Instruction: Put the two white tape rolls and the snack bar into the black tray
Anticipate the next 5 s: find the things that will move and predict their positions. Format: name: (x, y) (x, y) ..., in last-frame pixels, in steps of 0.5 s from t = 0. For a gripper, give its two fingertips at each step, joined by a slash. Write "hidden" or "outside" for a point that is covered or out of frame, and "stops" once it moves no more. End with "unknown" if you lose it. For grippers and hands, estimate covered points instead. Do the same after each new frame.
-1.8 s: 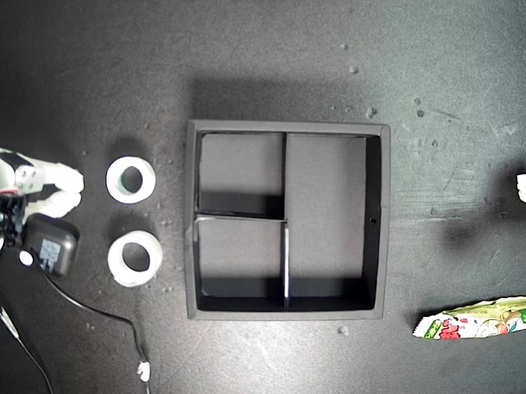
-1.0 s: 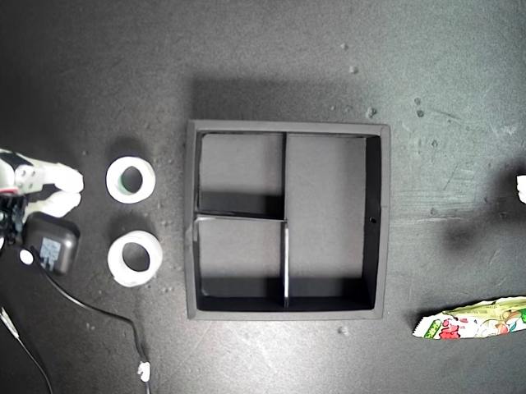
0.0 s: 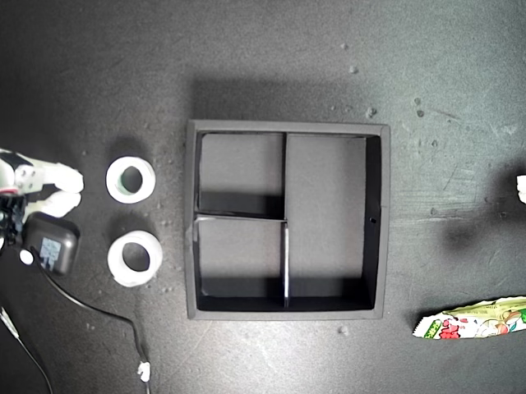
small white tape roll: (131, 180) (131, 180) (131, 180) (131, 180) (131, 180) (126, 175) (118, 166) (115, 172) (120, 179) (121, 180) (124, 180)
green wrapped snack bar: (496, 318) (496, 318) (496, 318) (496, 318) (496, 318) (496, 318) (496, 318) (496, 318) (496, 318) (496, 318) (491, 309)
robot's left gripper: (65, 194)/(65, 194) (68, 194)/(68, 194) (73, 203)/(73, 203) (98, 201)/(101, 187) (119, 209)/(125, 195) (118, 207)/(127, 188) (116, 183)/(116, 181) (115, 190)/(116, 187) (121, 199)/(122, 196) stops
robot's right gripper: (519, 196)/(519, 195) (506, 183)/(506, 182) (486, 183)/(486, 182) (483, 208)/(483, 208) (485, 212)/(485, 212) (486, 214)/(486, 213) (500, 226)/(500, 226) outside outside (503, 355)/(501, 314) (486, 339)/(485, 301)

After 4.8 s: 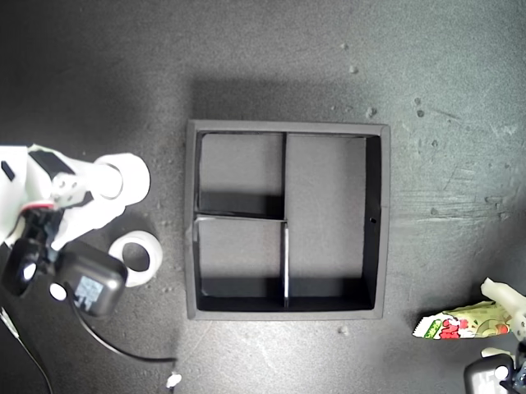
small white tape roll: (121, 180) (128, 181) (135, 183) (158, 181) (192, 188) (210, 224) (225, 259) (225, 263) (223, 268) stops
green wrapped snack bar: (496, 318) (483, 294) (471, 270) (444, 233) (404, 204) (385, 206) (379, 194) (369, 194) (344, 200) (342, 205) (339, 209)
robot's left gripper: (121, 198)/(122, 196) (121, 199)/(122, 197) (122, 201)/(122, 199) (154, 197)/(155, 194) (191, 191)/(193, 189) (203, 236)/(204, 233) (221, 274)/(222, 272) (218, 275)/(225, 266) (210, 276)/(219, 262) (132, 249)/(139, 231) (138, 282)/(142, 264)
robot's right gripper: (489, 354)/(487, 308) (486, 318)/(486, 309) (483, 330)/(481, 326) (417, 242)/(413, 238) (388, 234)/(384, 230) (368, 234)/(364, 230) (367, 214)/(363, 211) (363, 217)/(345, 200) (367, 224)/(342, 204) (435, 222)/(407, 182) (520, 281)/(508, 230)

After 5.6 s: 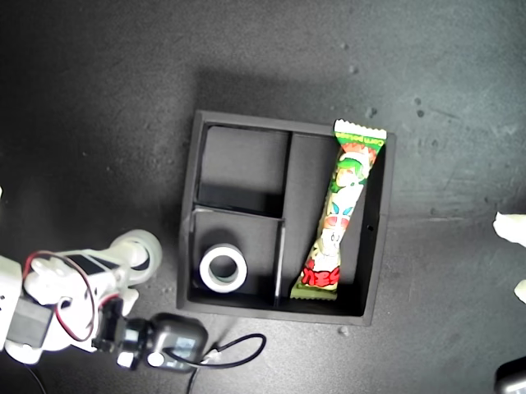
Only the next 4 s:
large white tape roll: (135, 257) (112, 236) (170, 179) (225, 168) (236, 152) stops
robot's left gripper: (138, 286)/(142, 264) (121, 255)/(121, 252) (168, 197)/(169, 194) (223, 192)/(224, 189) (222, 172)/(230, 156) (192, 167)/(202, 145) (85, 169)/(85, 168) (98, 189)/(98, 188) (96, 188)/(96, 188)
robot's right gripper: (521, 295)/(508, 249) outside/(522, 274) outside (496, 385)/(484, 346) (498, 379)/(483, 330) outside/(514, 313) outside (524, 212)/(524, 212) (500, 192)/(500, 192)

